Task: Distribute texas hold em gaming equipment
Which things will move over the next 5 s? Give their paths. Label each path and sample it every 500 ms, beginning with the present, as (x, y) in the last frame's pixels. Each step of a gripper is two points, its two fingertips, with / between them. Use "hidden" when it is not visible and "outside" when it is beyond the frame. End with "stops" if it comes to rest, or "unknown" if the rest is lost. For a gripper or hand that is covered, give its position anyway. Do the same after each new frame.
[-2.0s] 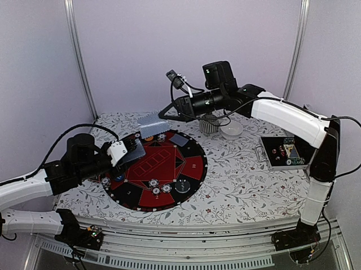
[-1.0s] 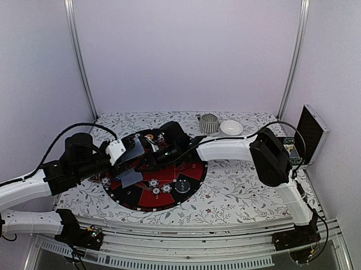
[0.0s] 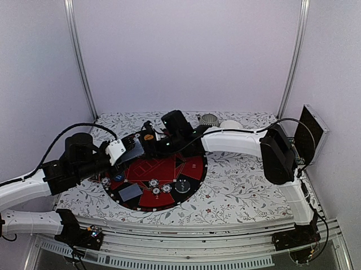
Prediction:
blue-backed playing card: hidden hidden (131, 153) (132, 152) (134, 149) (136, 146) (138, 144) (138, 137) (147, 122) (185, 104) (183, 122)
robot's right gripper: (136, 155)/(148, 155) (149, 116)/(161, 110) (131, 149)/(140, 141) (135, 146)/(143, 141) (138, 141)/(141, 139) (139, 141)/(140, 140) (140, 139)/(140, 139) (141, 132)/(141, 132) (149, 118)/(149, 118) (187, 103)/(187, 103) (185, 128)/(186, 128)

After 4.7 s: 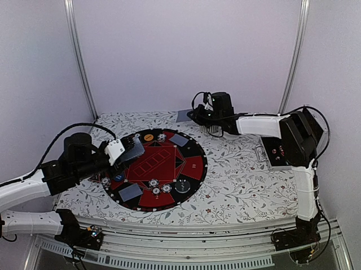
blue-backed playing card: (185, 115) (180, 128) (179, 136) (180, 139) stops
robot's right gripper: (187, 115)/(188, 115) (184, 133)/(184, 134) (184, 135)/(185, 137) (182, 124)/(190, 140) (180, 117)/(191, 130) (135, 131)/(146, 119) (133, 143)/(143, 133) (132, 144)/(142, 136) (135, 141)/(142, 135) (133, 141)/(142, 135) (139, 143)/(141, 142)

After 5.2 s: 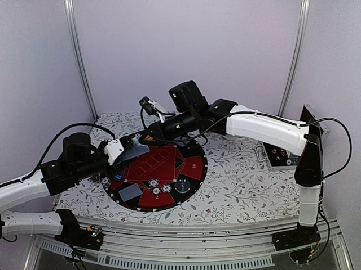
blue-backed playing card: (136, 147) (141, 130) (165, 122) (144, 162) (132, 190) stops
blue-backed diamonds playing card: hidden hidden hidden hidden hidden hidden hidden hidden (129, 151) (131, 150) (141, 144)
robot's right gripper: (140, 141)/(141, 141) (147, 124)/(147, 124) (188, 100)/(188, 100) (147, 162)/(147, 162) (137, 182)/(137, 183) (132, 179)/(139, 181) (132, 165)/(146, 165) (151, 114)/(170, 107) (136, 141)/(144, 135) (136, 142)/(143, 139) (139, 141)/(142, 140)

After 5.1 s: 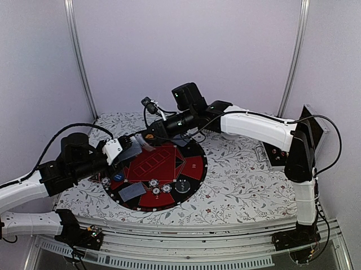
blue-backed diamonds playing card: (144, 143) (168, 164) (178, 173) (177, 173) (177, 174) (176, 173) (176, 172) (179, 158) (191, 141) hidden hidden
robot's right gripper: (140, 140)/(142, 140) (149, 137)/(152, 136) (181, 148)/(190, 145) (182, 168)/(192, 162) (177, 176)/(185, 168) (178, 176)/(184, 171) (181, 173)/(181, 173) (185, 154)/(185, 154) (202, 133)/(202, 132) (174, 170)/(174, 170) (154, 175)/(155, 174)

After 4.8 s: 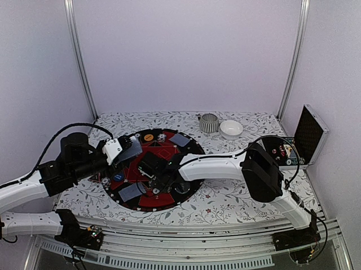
deck of blue-backed cards: (129, 149) (125, 145) (122, 141) (122, 141) (123, 141) (123, 142) (119, 138) (118, 137) (117, 136) (118, 138) (120, 141)
robot's left gripper: (128, 145)/(135, 157) (125, 142)/(133, 155) (122, 136)/(130, 148) (121, 136)/(130, 148) (122, 137)/(130, 149) (122, 138)/(130, 150) (116, 134)/(125, 145) (114, 132)/(124, 143) (115, 132)/(124, 144) (117, 133)/(126, 145) (121, 136)/(128, 149)
robot's right gripper: (162, 177)/(162, 176) (147, 176)/(147, 175) (140, 172)/(140, 171) (137, 174)/(141, 170) (140, 179)/(144, 173) (151, 168)/(154, 166) (150, 164)/(150, 164) (148, 167)/(148, 167) (145, 174)/(146, 174) (142, 156)/(159, 147) (135, 118)/(147, 109)

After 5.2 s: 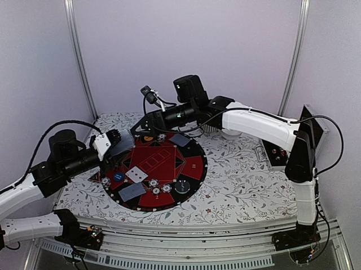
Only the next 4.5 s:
blue-backed playing card: hidden (123, 147) (124, 147) (127, 145) (143, 158) (163, 188) (163, 188) (163, 188) (162, 187) (170, 156)
robot's right gripper: (131, 132)/(141, 128) (126, 139)/(136, 136) (128, 141)/(139, 137) (132, 139)/(138, 136) (136, 138)/(136, 138) (154, 139)/(158, 138) (162, 177)/(170, 173) (160, 183)/(165, 180) (162, 185)/(162, 185) (170, 148)/(170, 148)

